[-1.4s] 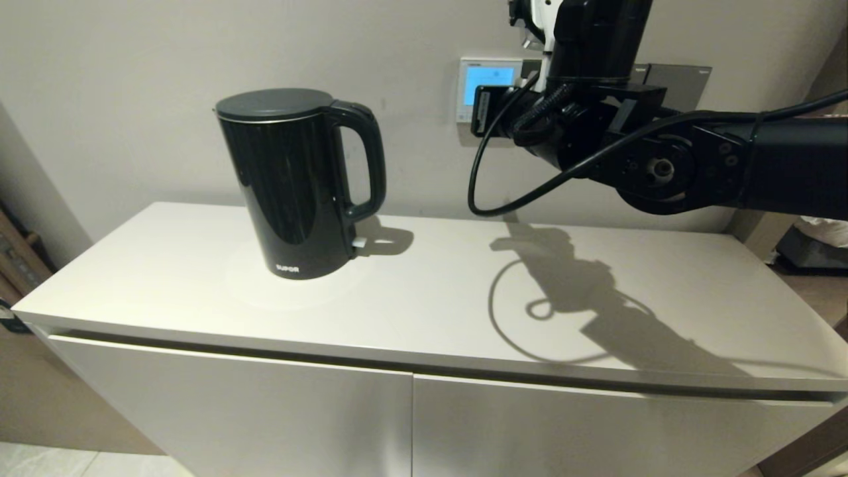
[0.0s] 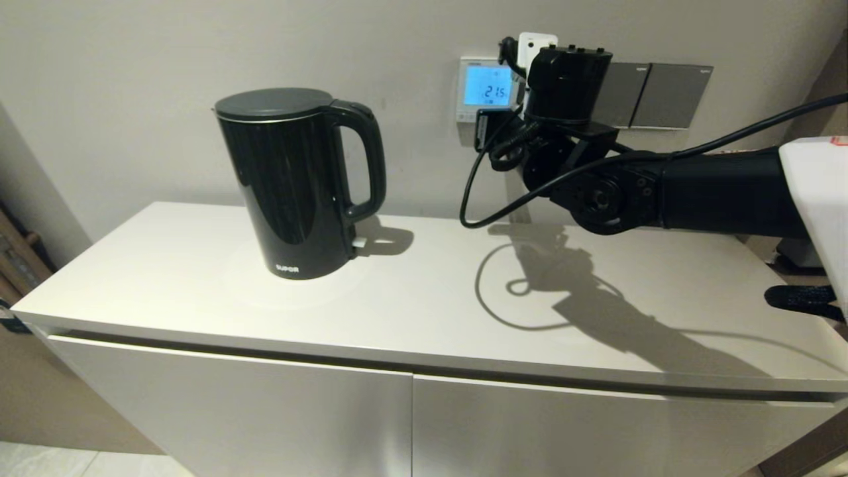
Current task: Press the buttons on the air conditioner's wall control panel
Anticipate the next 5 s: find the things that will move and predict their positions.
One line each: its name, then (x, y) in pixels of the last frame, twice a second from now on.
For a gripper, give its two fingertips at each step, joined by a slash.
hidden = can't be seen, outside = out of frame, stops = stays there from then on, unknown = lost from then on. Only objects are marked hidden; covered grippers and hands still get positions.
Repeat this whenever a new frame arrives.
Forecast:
robot's right gripper: (494, 111)/(497, 111) (492, 113)/(494, 113) (492, 117)/(494, 117) (495, 118)/(497, 117) (494, 93)/(496, 93) (540, 67)/(543, 66) (727, 59)/(731, 58) outside outside outside outside

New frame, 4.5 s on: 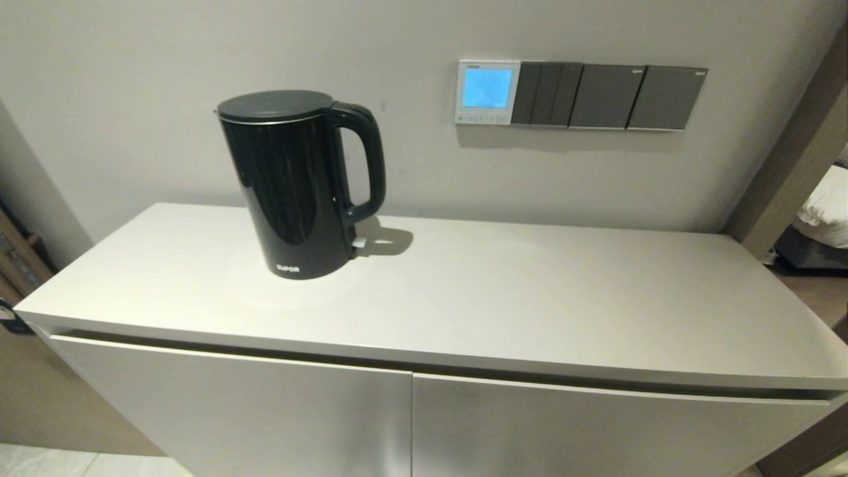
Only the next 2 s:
robot's right gripper: outside outside (833, 474)/(836, 473) outside outside

